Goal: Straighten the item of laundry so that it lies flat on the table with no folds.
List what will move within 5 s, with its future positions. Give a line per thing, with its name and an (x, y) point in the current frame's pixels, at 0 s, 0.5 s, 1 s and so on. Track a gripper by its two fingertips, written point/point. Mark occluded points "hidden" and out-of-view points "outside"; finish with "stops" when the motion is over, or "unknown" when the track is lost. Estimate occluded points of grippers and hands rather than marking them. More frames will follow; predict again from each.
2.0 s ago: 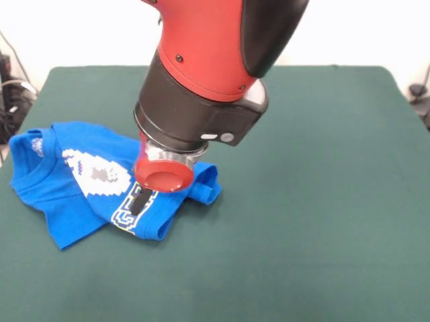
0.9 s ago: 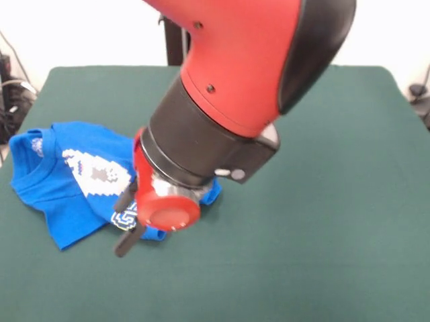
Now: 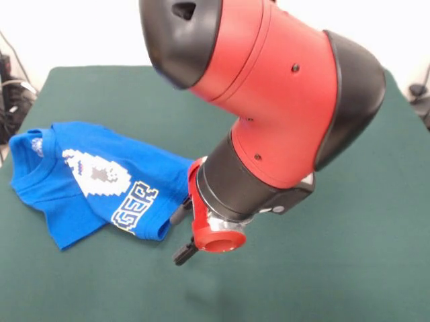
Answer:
gripper: (173, 256)/(172, 227) (172, 260)/(171, 231) (164, 258)/(164, 229) (147, 252)/(148, 222) (146, 240)/(148, 212) (137, 243)/(139, 216) (142, 247)/(143, 220) (166, 255)/(168, 228) (175, 257)/(176, 229) (182, 254)/(181, 227) (159, 250)/(156, 223)

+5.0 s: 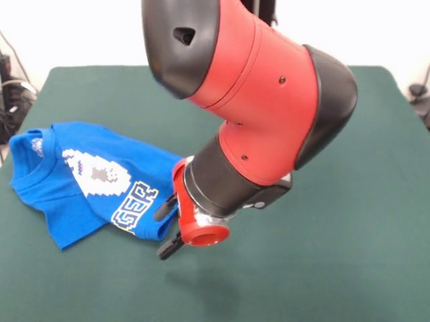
gripper: (158, 251)/(155, 223) (143, 262)/(143, 235) (135, 264)/(136, 238) (137, 256)/(137, 230) (140, 244)/(140, 218) (144, 245)/(145, 220) (152, 248)/(153, 223) (153, 235)/(153, 235) (165, 232)/(165, 232) (174, 205)/(174, 205) (171, 184)/(171, 184)

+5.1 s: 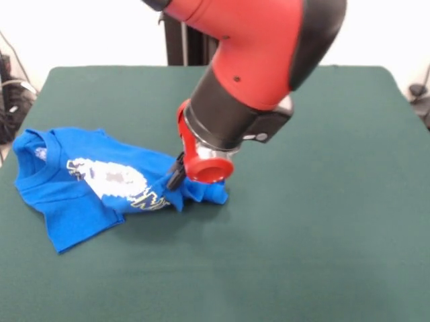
blue printed T-shirt: (107, 181) (108, 181) (110, 178) (118, 174) (134, 170) (134, 169) (134, 165) (137, 159) (146, 157) (159, 157) (159, 166)
gripper: (168, 183)/(168, 183) (168, 171)/(168, 171) (186, 160)/(186, 160) (221, 150)/(221, 150) (246, 130)/(246, 130) (240, 121)/(240, 121) (232, 104)/(232, 104) (230, 87)/(230, 87) (242, 89)/(242, 89) (261, 92)/(261, 92) (264, 100)/(258, 81)

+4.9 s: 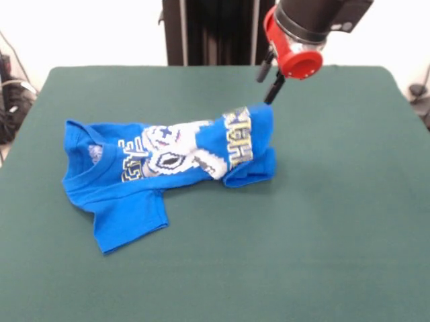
blue printed T-shirt: (159, 165) (158, 171) (158, 171) (158, 171) (158, 171) (158, 171) (158, 171) (158, 171) (156, 173) (151, 175) (125, 184)
gripper: (264, 99)/(259, 83) (267, 99)/(261, 80) (254, 106)/(248, 87) (204, 135)/(201, 115) (187, 163)/(184, 141) (170, 173)/(168, 152) (140, 167)/(139, 145) (113, 174)/(113, 153) (106, 183)/(107, 162) (104, 184)/(104, 163) (74, 195)/(74, 174)

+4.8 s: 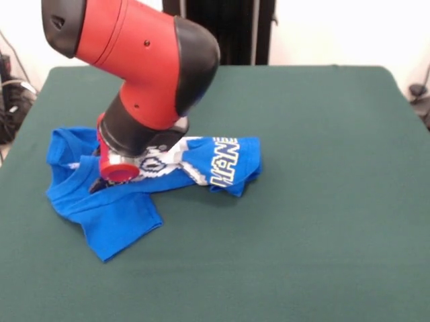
blue printed T-shirt: (142, 178) (100, 191) (85, 196) (87, 195) (90, 195) stops
gripper: (94, 187)/(94, 166) (53, 202)/(53, 180) (32, 209)/(36, 188) (52, 195)/(56, 174) (73, 194)/(74, 174) (83, 196)/(84, 176) (83, 189)/(82, 168) (119, 179)/(111, 158) (150, 179)/(147, 158) (172, 157)/(170, 136) (189, 156)/(186, 135)

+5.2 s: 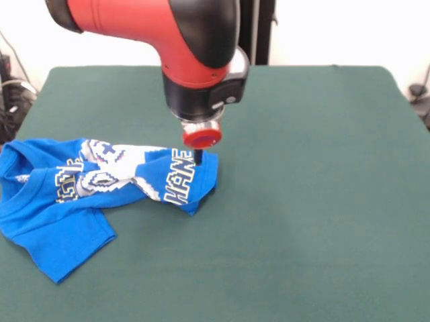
blue printed T-shirt: (93, 194) (94, 193) (93, 194) (92, 194) (82, 196) (78, 195) (93, 183) (132, 166) (174, 153) (182, 159) (202, 160)
gripper: (194, 157)/(190, 136) (216, 170)/(211, 150) (212, 172)/(206, 152) (206, 174)/(197, 154) (178, 178)/(178, 178) (178, 170)/(178, 170) (185, 128)/(185, 128) (231, 110)/(231, 110) (264, 87)/(264, 87) (273, 103)/(273, 103) (301, 116)/(301, 116)

